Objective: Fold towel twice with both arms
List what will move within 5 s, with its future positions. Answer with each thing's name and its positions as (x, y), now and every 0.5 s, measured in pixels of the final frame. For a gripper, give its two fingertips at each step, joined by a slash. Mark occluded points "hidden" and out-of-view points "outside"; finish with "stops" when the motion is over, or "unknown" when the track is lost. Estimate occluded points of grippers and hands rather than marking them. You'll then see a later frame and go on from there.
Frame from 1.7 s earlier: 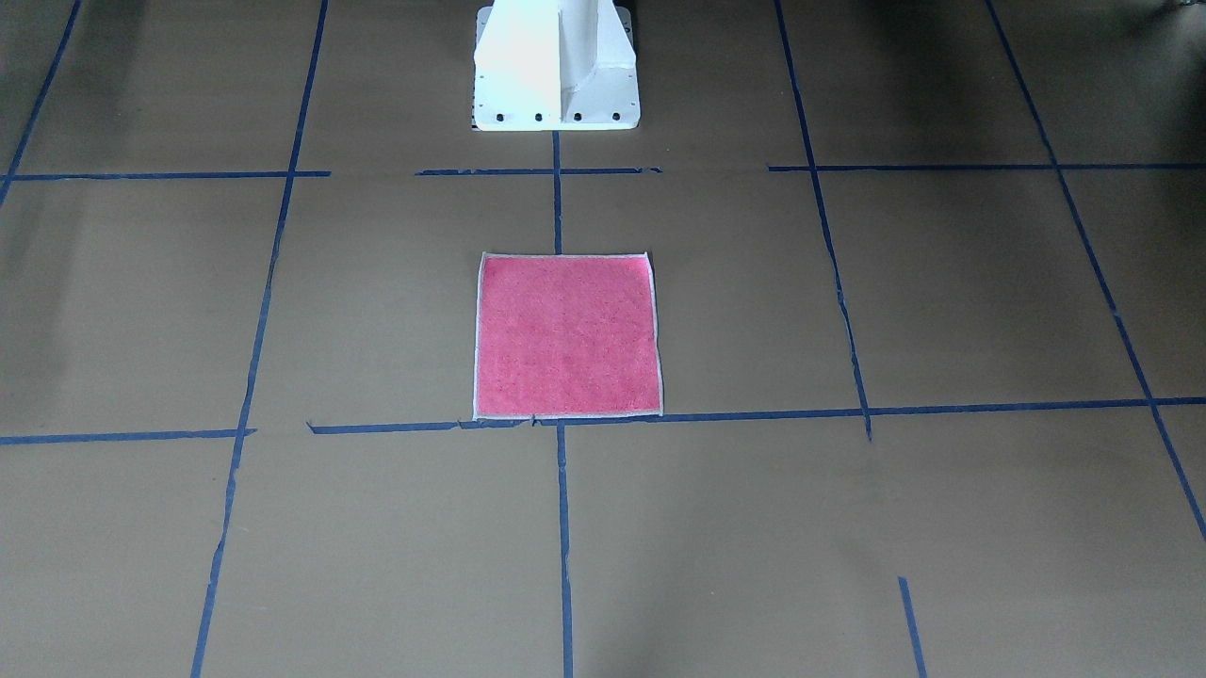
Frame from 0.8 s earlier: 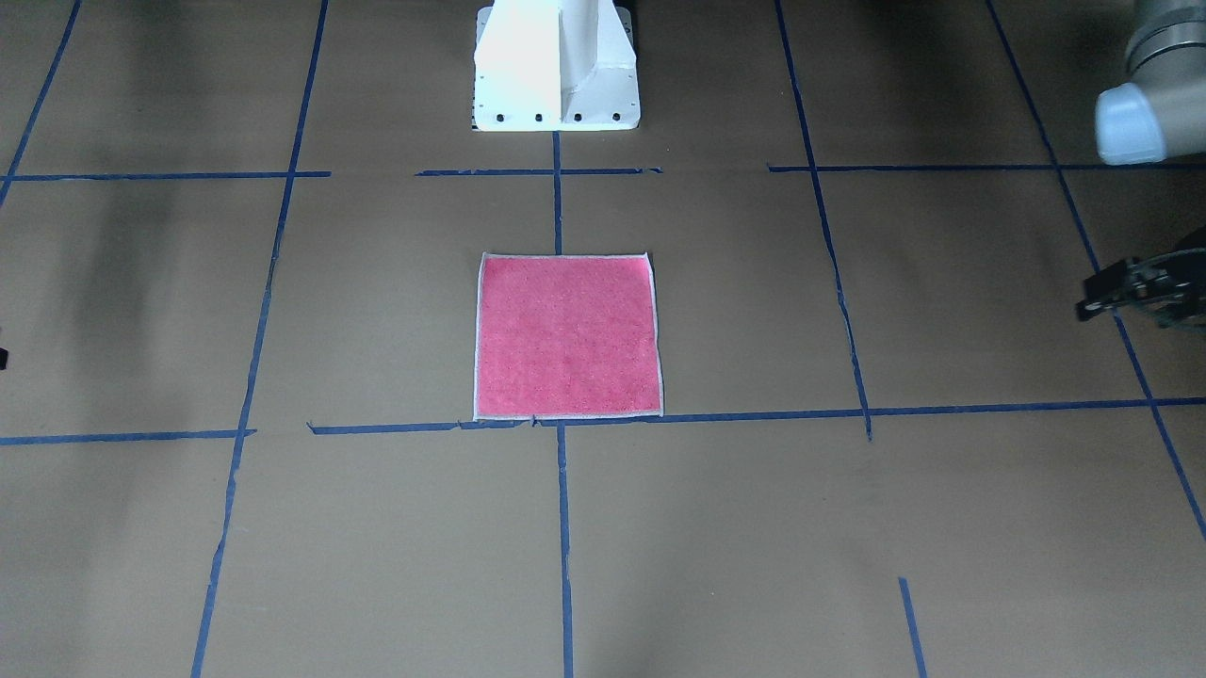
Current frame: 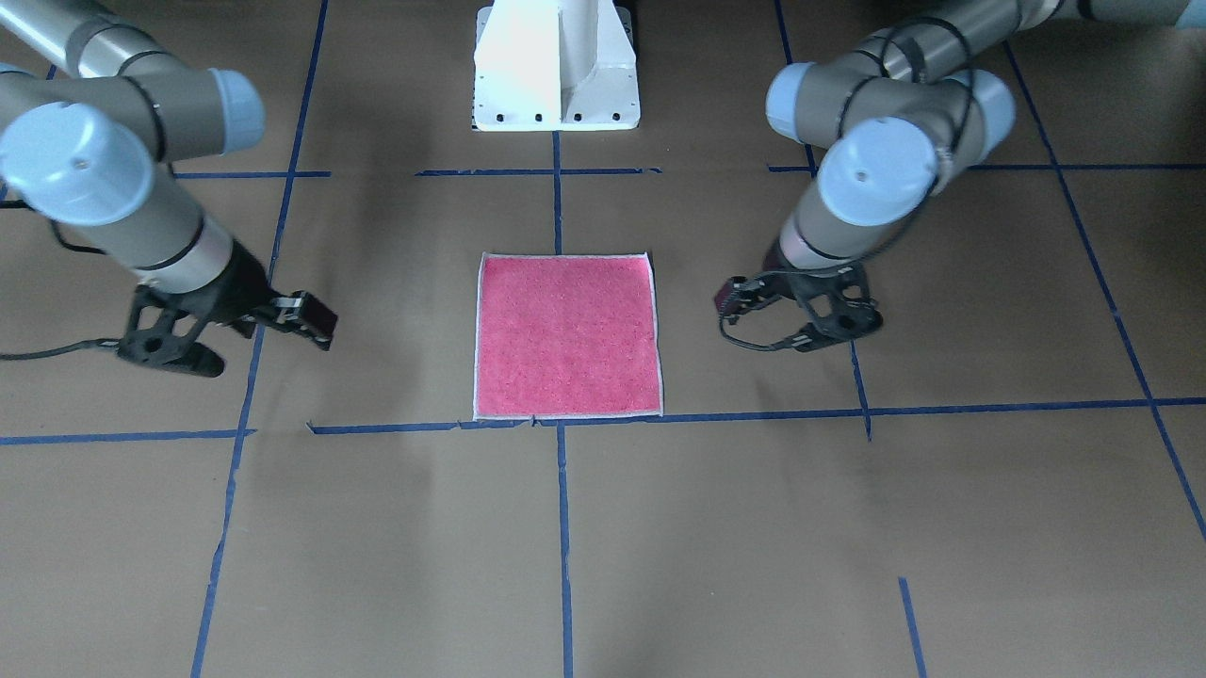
robot's left gripper: (797, 304)/(734, 320) (703, 264)/(651, 295) (680, 244)/(627, 272) (680, 240)/(626, 265) (685, 243)/(632, 269) (680, 238)/(628, 265) (678, 237)/(627, 263) (674, 243)/(624, 268) (666, 248)/(625, 267) (655, 253)/(633, 263) (650, 256)/(638, 262)
robot's right gripper: (325, 343)/(254, 333) (450, 287)/(389, 268) (497, 248)/(436, 234) (508, 249)/(448, 235) (500, 267)/(444, 245) stops

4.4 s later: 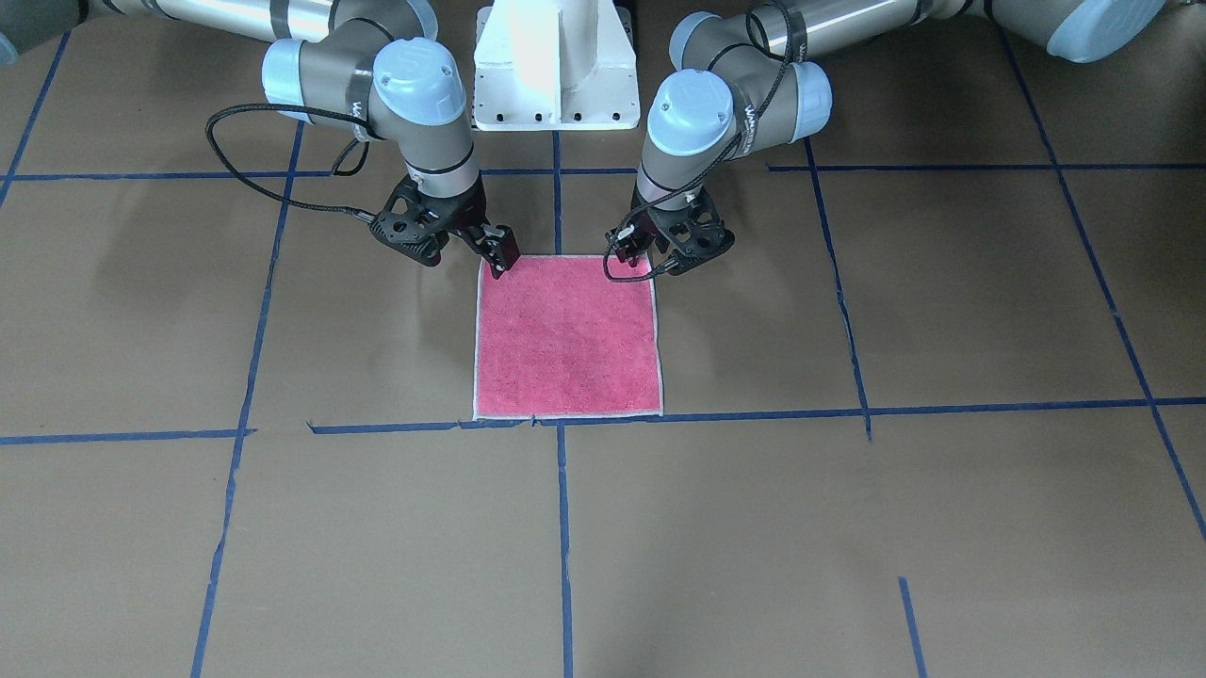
robot's right gripper: (498, 274)/(446, 247) (499, 273)/(447, 246) (500, 271)/(448, 245) (502, 268)/(450, 242) (502, 268)/(451, 241) (504, 272)/(454, 245) (515, 275)/(466, 249) (509, 271)/(472, 252) (501, 270)/(478, 257) (498, 266)/(483, 258) (489, 263)/(489, 263)

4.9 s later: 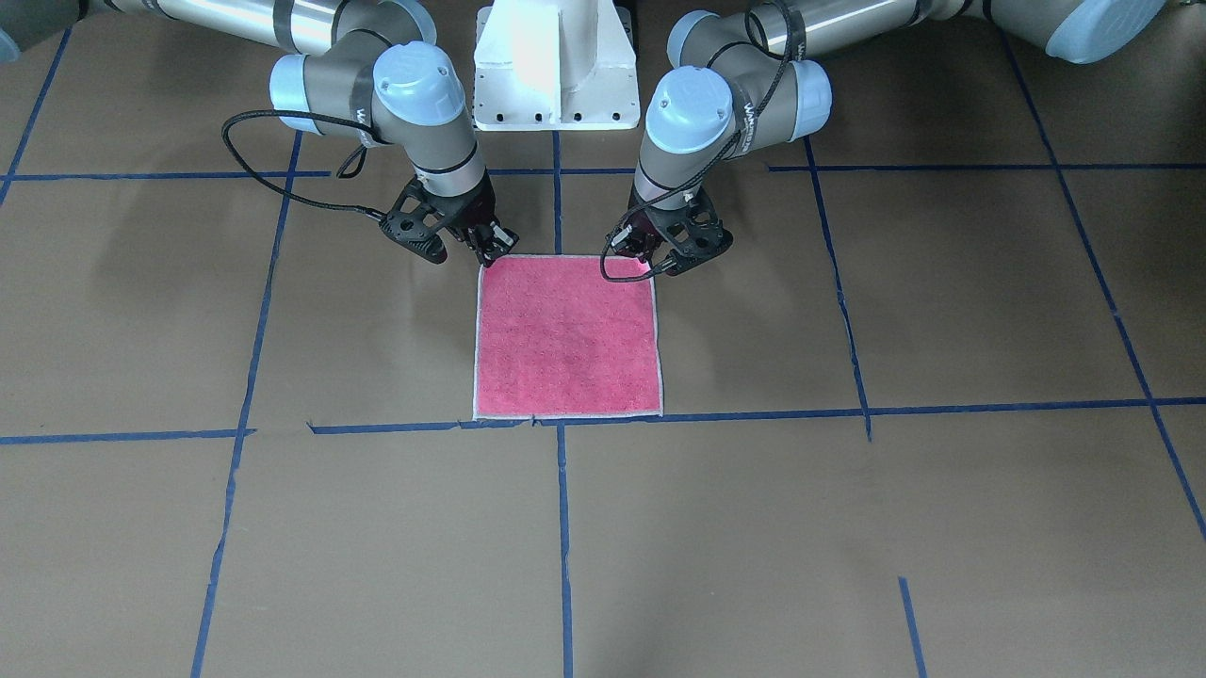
pink and grey towel: (567, 337) (567, 338) (567, 341) (566, 348) (566, 353) (567, 358) stops
robot's left gripper: (641, 260)/(641, 260) (641, 263)/(641, 263) (646, 276)/(645, 276) (647, 286)/(646, 286) (650, 294)/(650, 294) (653, 302)/(652, 302) (644, 301)/(644, 301) (643, 294)/(643, 294) (647, 304)/(647, 304) (647, 318)/(646, 318) (648, 334)/(647, 335)
robot's right gripper: (490, 263)/(489, 262) (489, 264)/(489, 263) (486, 269)/(486, 269) (479, 280)/(478, 280) (484, 294)/(483, 293) (483, 301)/(482, 301) (494, 292)/(493, 291) (494, 276)/(493, 276) (484, 293)/(483, 293) (479, 310)/(479, 310) (483, 329)/(482, 329)

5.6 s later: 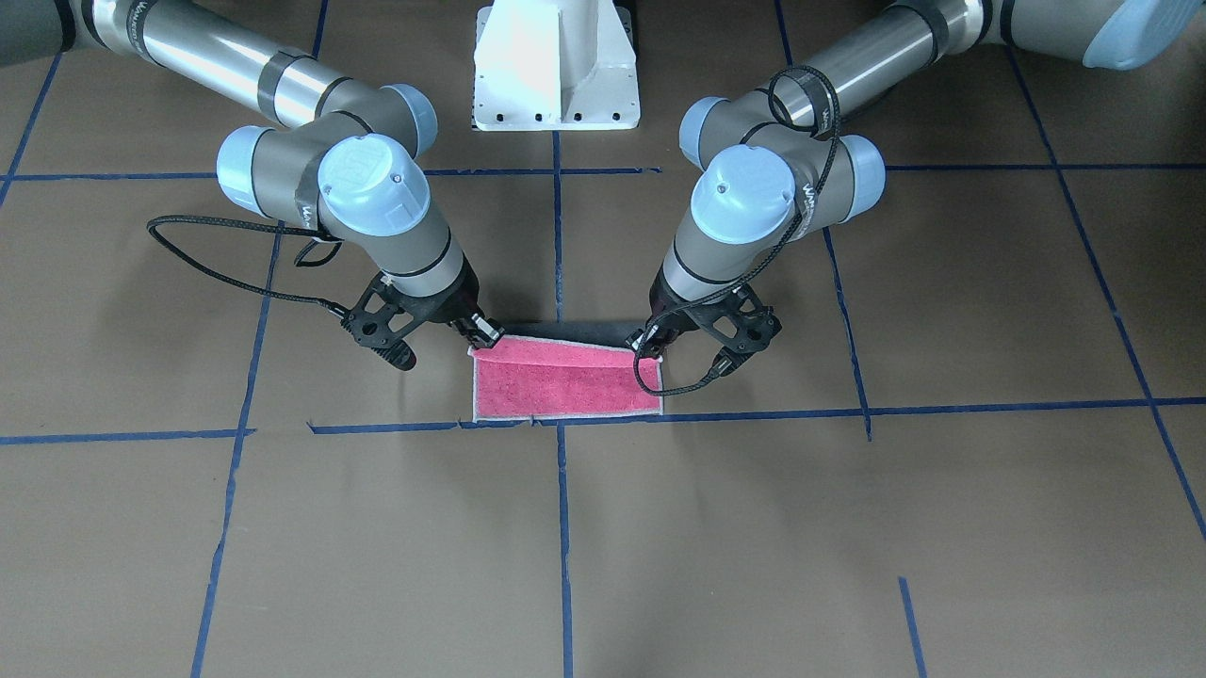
robot's left gripper: (653, 354)/(652, 355) (656, 367)/(655, 367) (656, 370)/(654, 372) (682, 367)/(647, 396) (709, 375)/(657, 409) (730, 363)/(672, 381) (690, 333)/(632, 342) (675, 331)/(629, 338) (674, 336)/(632, 343) (667, 338)/(631, 345) (662, 338)/(633, 344)
robot's right gripper: (479, 343)/(479, 343) (480, 354)/(480, 353) (481, 358)/(481, 357) (480, 387)/(442, 364) (449, 411)/(389, 379) (408, 405)/(346, 379) (400, 403)/(338, 378) (383, 402)/(321, 378) (348, 404)/(284, 382) (336, 407)/(272, 386) (334, 408)/(270, 387)

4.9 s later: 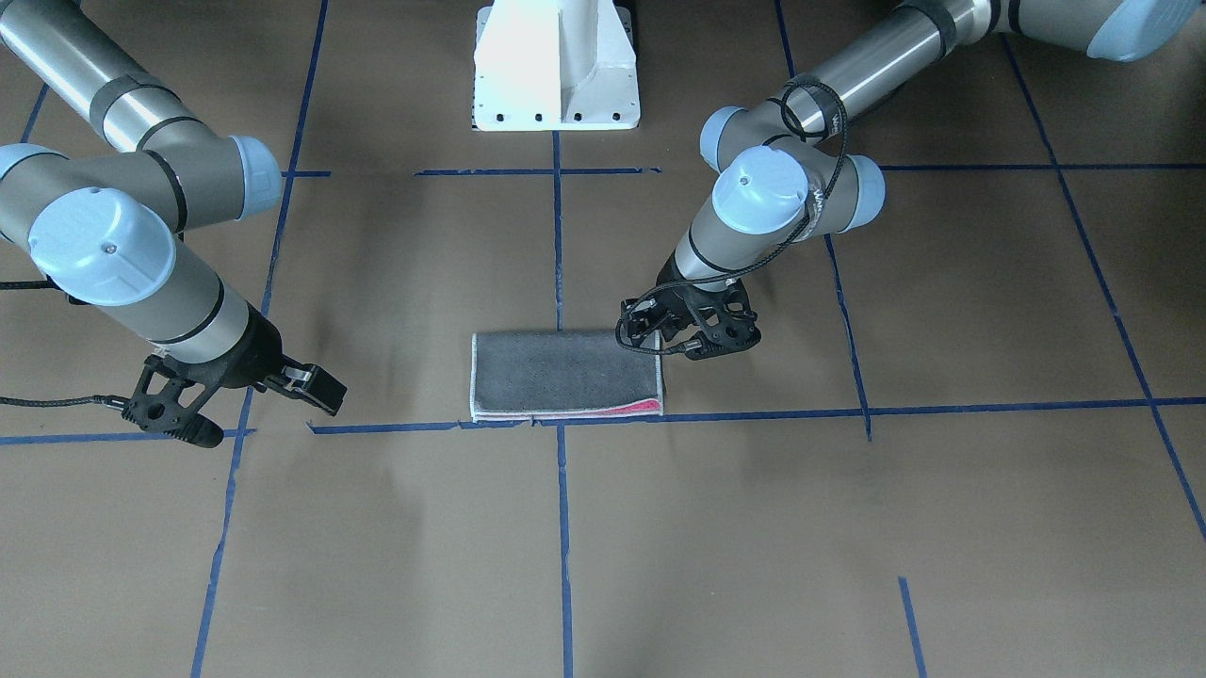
pink and grey towel: (567, 375) (567, 375) (567, 375) (566, 375) (564, 375) (560, 375) (546, 376) (533, 376) (525, 375) stops
robot's left gripper: (662, 339)/(633, 344) (659, 336)/(631, 341) (655, 337)/(632, 341) (641, 339)/(639, 339) (639, 341)/(638, 341) (618, 338)/(616, 338) (578, 341)/(577, 341) (538, 349)/(536, 348) (512, 340)/(511, 340) (500, 341)/(499, 341) (502, 343)/(492, 341)
robot's right gripper: (335, 408)/(270, 387) (332, 409)/(268, 387) (331, 410)/(267, 388) (331, 410)/(266, 388) (328, 411)/(263, 389) (316, 415)/(251, 393) (257, 417)/(190, 398) (165, 420)/(95, 407) (133, 420)/(63, 407) stops

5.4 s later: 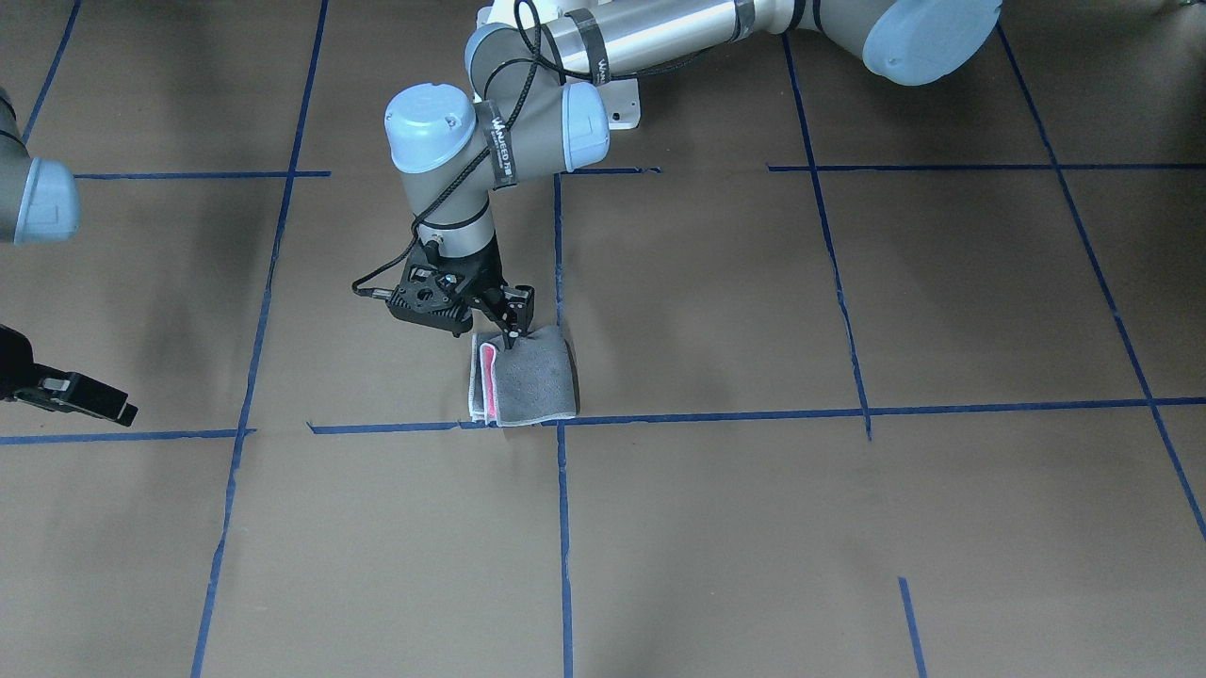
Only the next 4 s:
robot's left gripper: (506, 347)/(462, 336) (526, 344)/(459, 326) (689, 343)/(615, 321) (909, 310)/(831, 293) (1098, 273)/(1020, 261) outside/(1186, 259) outside outside outside
robot's right gripper: (130, 417)/(60, 403) (127, 419)/(58, 406) (96, 424)/(20, 419) outside outside outside outside outside outside

